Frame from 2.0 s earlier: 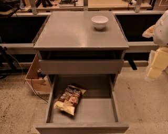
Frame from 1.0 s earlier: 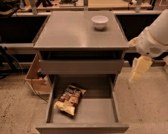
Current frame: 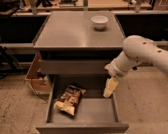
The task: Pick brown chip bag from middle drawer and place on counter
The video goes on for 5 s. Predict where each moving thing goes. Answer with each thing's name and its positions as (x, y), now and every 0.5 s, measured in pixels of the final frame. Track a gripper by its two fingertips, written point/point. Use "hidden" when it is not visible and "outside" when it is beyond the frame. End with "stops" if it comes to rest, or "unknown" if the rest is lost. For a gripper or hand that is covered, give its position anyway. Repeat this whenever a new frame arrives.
robot gripper with yellow fingers: (106, 96)/(105, 68) (103, 98)/(104, 70) (91, 100)/(95, 76) (78, 101)/(86, 81) (67, 102)/(77, 85) (67, 104)/(77, 88) (67, 105)/(77, 89) (66, 108)/(79, 93) (67, 111)/(81, 95) (66, 112)/(82, 97) (65, 110)/(80, 99)

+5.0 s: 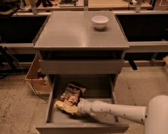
brown chip bag: (70, 98) (71, 96) (74, 96) (80, 95) (86, 91) (91, 88) (93, 90) (94, 79) (95, 60) (89, 38) (85, 30)
robot gripper with yellow fingers: (65, 110)/(80, 99) (67, 105)/(75, 100) (73, 102)/(77, 99) (78, 98)/(83, 96) (86, 94)/(91, 91) (91, 92)/(97, 89) (94, 93)/(99, 90) (95, 82)/(101, 79) (96, 63)/(103, 60) (91, 41)/(99, 37) (87, 33)/(96, 29)

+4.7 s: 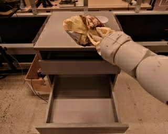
brown chip bag: (85, 30) (85, 30) (80, 31) (74, 32) (65, 33) (64, 30) (64, 27) (63, 28) (62, 30) (63, 31) (63, 31)
robot gripper with yellow fingers: (88, 33)/(97, 29) (87, 33)/(95, 29) (82, 34)/(89, 30) (75, 35)/(81, 31) (64, 36)/(69, 32) (62, 33)/(67, 29) (62, 31)/(66, 26) (60, 32)/(68, 22) (60, 36)/(74, 16) (63, 40)/(83, 12) (74, 38)/(99, 8)

